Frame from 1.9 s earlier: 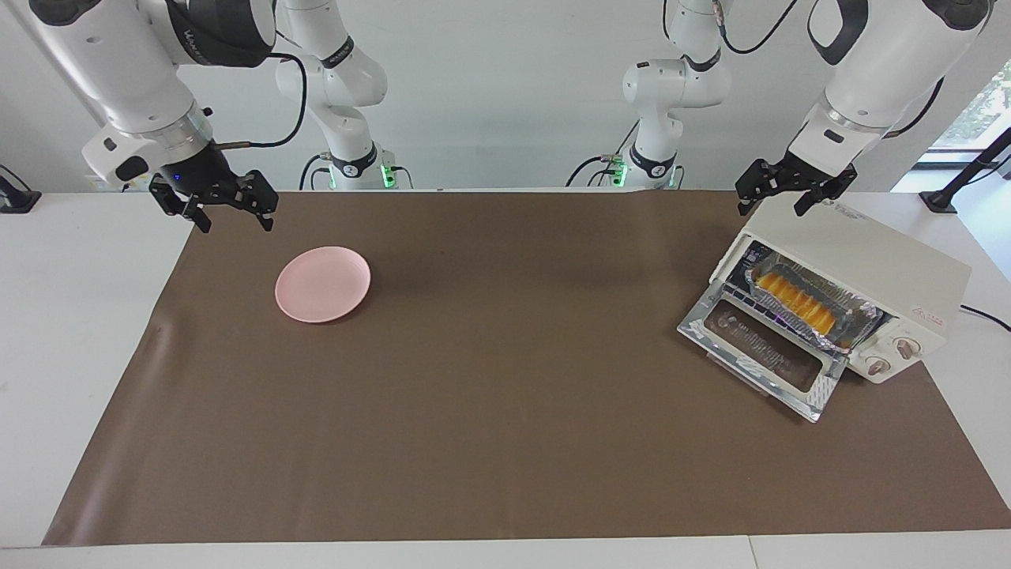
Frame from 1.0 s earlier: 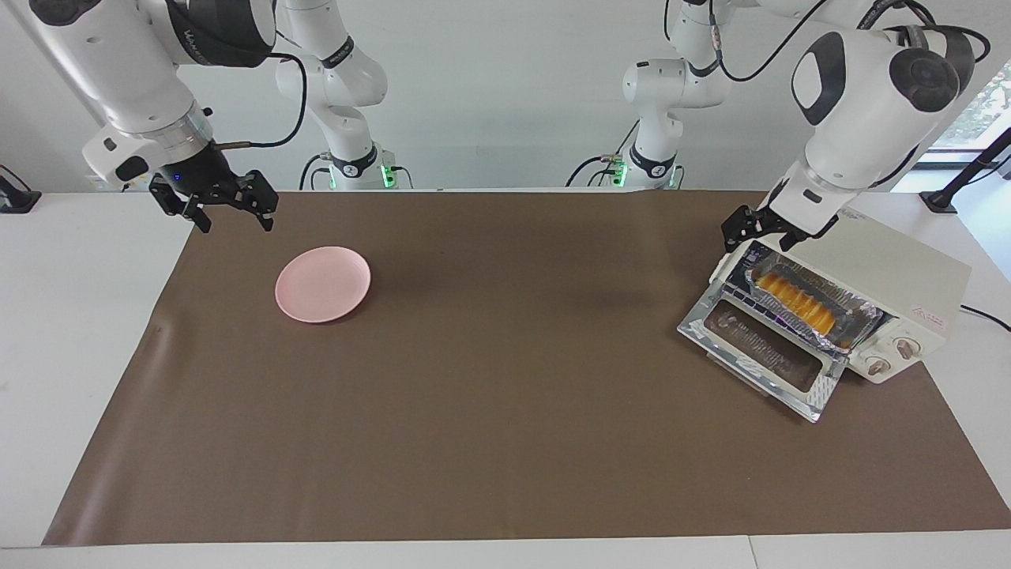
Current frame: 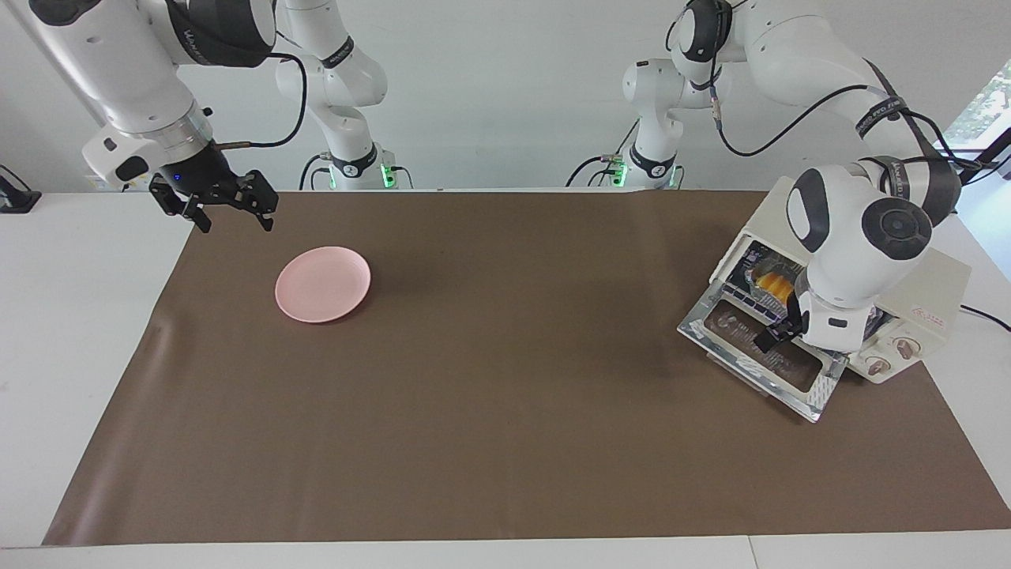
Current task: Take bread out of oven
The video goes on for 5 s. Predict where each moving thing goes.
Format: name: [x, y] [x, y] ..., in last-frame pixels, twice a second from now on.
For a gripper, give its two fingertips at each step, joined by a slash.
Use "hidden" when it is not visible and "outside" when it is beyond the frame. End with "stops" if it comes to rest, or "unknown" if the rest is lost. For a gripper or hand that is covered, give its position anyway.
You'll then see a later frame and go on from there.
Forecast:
ridged golden bread loaf: [795, 302] [795, 302] [795, 302] [795, 302] [795, 302] [795, 302] [790, 306] [784, 315] [751, 324] [644, 319] [573, 319]
aluminium foil tray: [806, 302] [806, 302] [806, 302] [806, 302] [806, 302] [806, 302] [804, 303] [798, 310] [768, 320] [659, 317] [591, 316]
robot's left gripper: [768, 345]/[808, 320] [767, 344]/[803, 316] [764, 338]/[799, 310] [761, 337]/[794, 308] [760, 335]/[791, 306] [762, 335]/[792, 306] [772, 327]/[783, 317] [775, 324]/[775, 324] [733, 335]/[734, 334] [626, 332]/[626, 331] [554, 321]/[555, 320]

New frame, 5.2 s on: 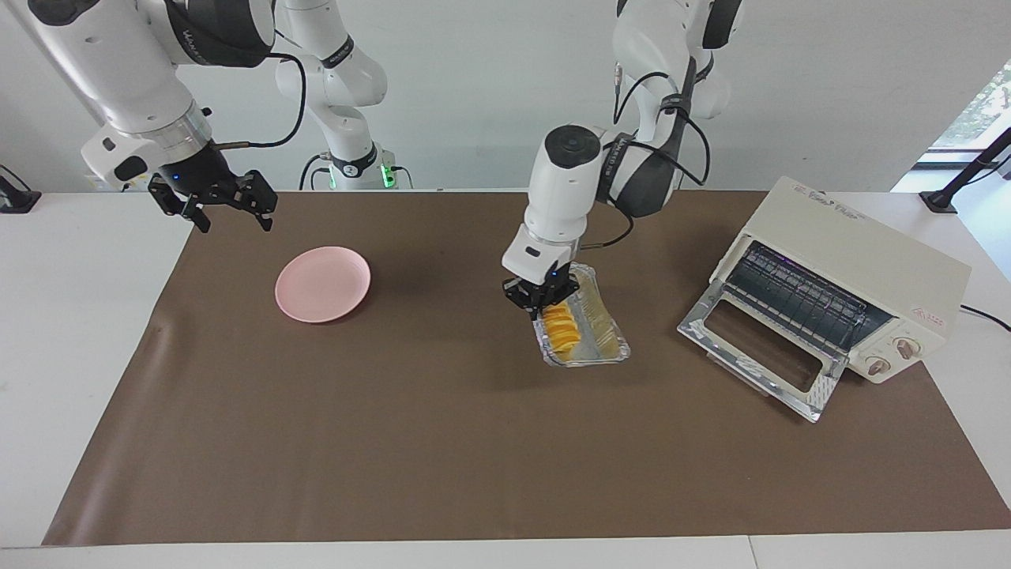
ridged golden bread loaf: [558, 319] [513, 305] [499, 305] [490, 300] stops
aluminium foil tray: [578, 316] [530, 301] [514, 303] [504, 297] [501, 300] [501, 300] [501, 300] [501, 300] [501, 300] [501, 300] [492, 302]
robot's left gripper: [527, 316]/[528, 316] [491, 298]/[492, 298] [482, 304]/[483, 304] [471, 298]/[473, 298] [454, 303]/[489, 299] [510, 318]/[558, 310] [648, 307]/[700, 305] [737, 260]/[788, 260] [756, 243]/[808, 244] [752, 245]/[803, 246] [765, 240]/[816, 240]
robot's right gripper: [209, 228]/[266, 226] [208, 227]/[265, 226] [204, 227]/[262, 227] [201, 227]/[258, 227] [211, 228]/[268, 227] [266, 243]/[321, 239] [362, 273]/[411, 269] [412, 293]/[457, 288] [444, 295]/[485, 291] [440, 297]/[479, 296] [453, 300]/[467, 301]

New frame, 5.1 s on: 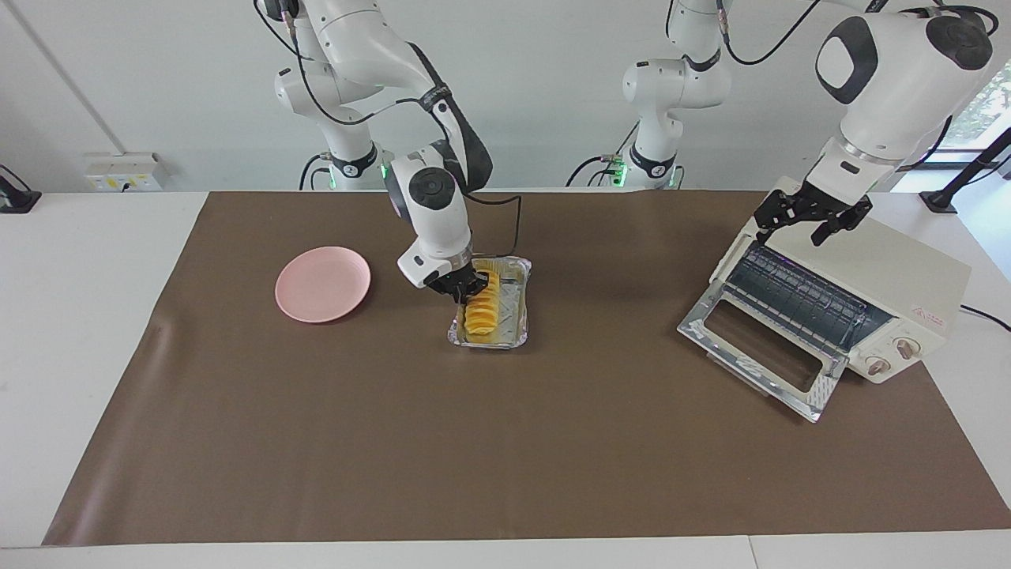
ridged golden bread loaf: [482, 300] [471, 306] [393, 329] [319, 347] [295, 353] [292, 355] [298, 365] [294, 365] [294, 365] [295, 365] [303, 365]
aluminium foil tray: [490, 302] [480, 308] [398, 332] [325, 349] [299, 355] [297, 357] [302, 365] stops
robot's right gripper: [456, 300]/[465, 301] [456, 305]/[457, 305] [372, 327]/[373, 327] [291, 349]/[292, 349] [266, 356]/[266, 356] [267, 357]/[268, 357] [269, 358]/[273, 357] [259, 361]/[299, 355] [270, 362]/[315, 357] [281, 363]/[317, 360] [298, 359]/[304, 358]

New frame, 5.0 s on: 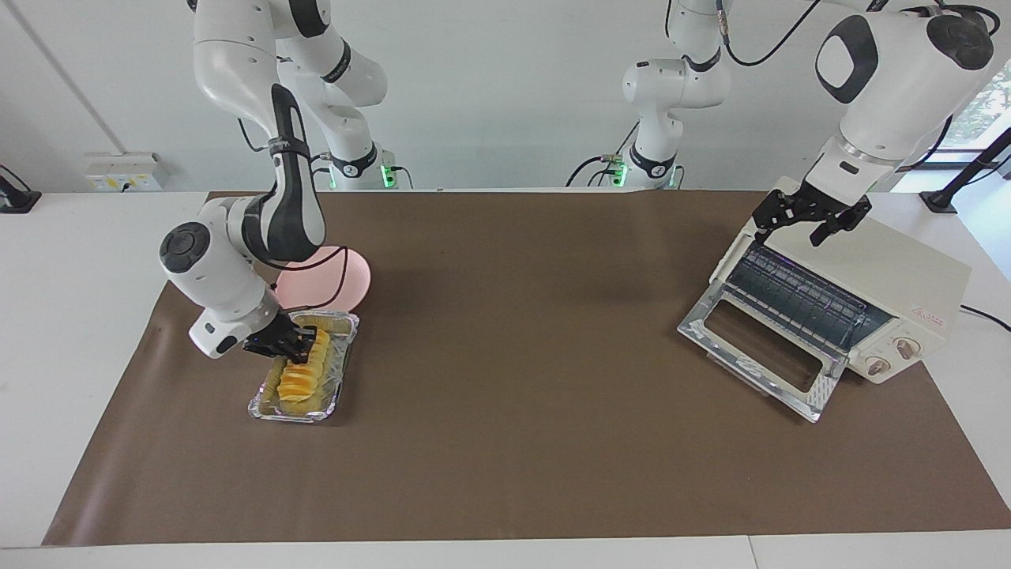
ridged golden bread loaf: [303, 365] [303, 365] [303, 365] [303, 365] [304, 365] [307, 344] [311, 308] [315, 271] [317, 257] [320, 264] [324, 276]
robot's right gripper: [296, 360]/[305, 359] [300, 337]/[300, 337] [288, 348]/[307, 345] [280, 360]/[325, 354] [296, 361]/[317, 358] [304, 357]/[309, 356] [294, 316]/[298, 315] [305, 251]/[309, 251] [322, 248]/[325, 247] [320, 267]/[324, 267] [320, 269]/[328, 268]

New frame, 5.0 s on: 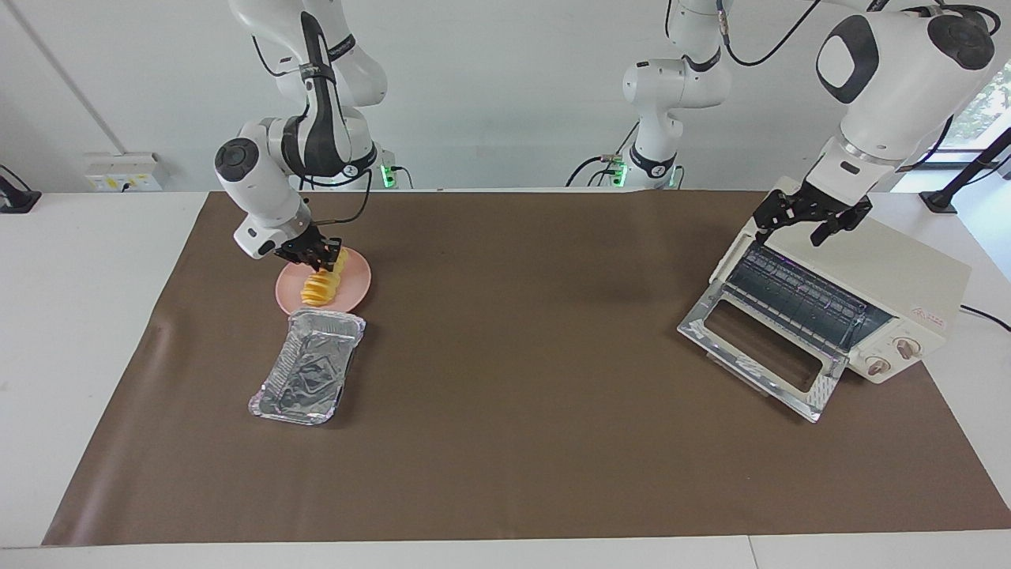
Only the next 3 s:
robot's right gripper: [319, 269]/[329, 268] [289, 268]/[333, 265] [249, 231]/[302, 227] [224, 212]/[281, 209] [215, 213]/[273, 212] stops

